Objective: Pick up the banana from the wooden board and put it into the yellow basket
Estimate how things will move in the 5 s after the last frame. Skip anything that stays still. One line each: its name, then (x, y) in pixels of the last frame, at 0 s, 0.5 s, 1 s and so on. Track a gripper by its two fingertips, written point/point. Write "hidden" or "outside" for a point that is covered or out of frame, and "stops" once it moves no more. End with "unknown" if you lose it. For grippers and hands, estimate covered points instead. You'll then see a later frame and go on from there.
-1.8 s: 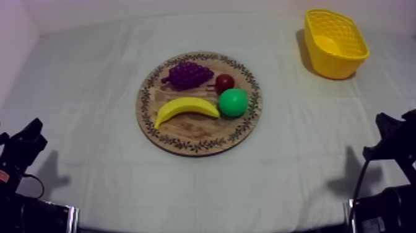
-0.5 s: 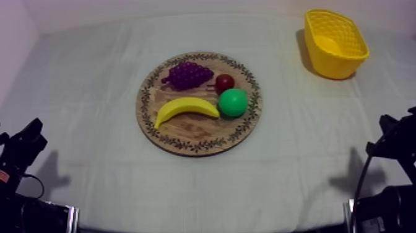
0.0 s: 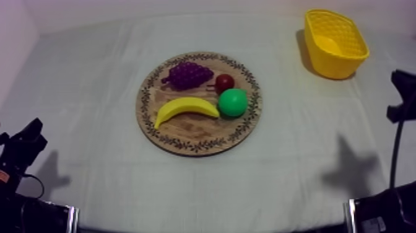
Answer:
yellow banana: (186, 109) (186, 109) (186, 109) (186, 109) (186, 109) (186, 109) (186, 109) (186, 109) (186, 109) (186, 109) (201, 75)
robot's right gripper: (393, 77)/(394, 77) (352, 10)/(352, 9) (256, 27)/(257, 26) (213, 76)/(213, 75) (197, 87)/(197, 86) (198, 117)/(196, 83) (196, 123)/(195, 77) (188, 124)/(188, 85) (182, 118)/(184, 84) (185, 114)/(185, 93) (183, 116)/(184, 101)

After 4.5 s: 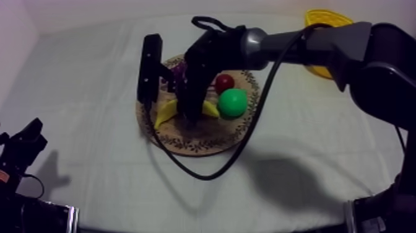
yellow banana: (186, 109) (201, 75) (216, 41) (240, 12) (302, 3) (325, 15) (338, 33) (333, 42) (333, 44) stops
robot's right gripper: (185, 114)/(185, 93) (183, 116)/(184, 101) (189, 74)/(192, 60) (233, 11)/(241, 0) outside (335, 10)/(345, 8) (334, 31)/(344, 29) (328, 39)/(337, 37) (326, 39)/(338, 36) (339, 29)/(342, 29) (362, 35)/(362, 35)

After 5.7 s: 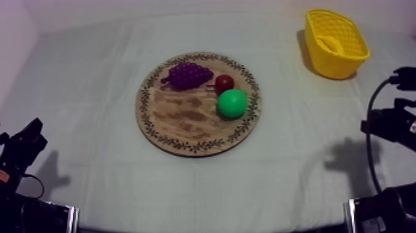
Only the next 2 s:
robot's right gripper: (370, 113)/(371, 113) (375, 126)/(375, 126) (381, 121)/(382, 121) (383, 118)/(384, 118) (384, 118)/(384, 117)

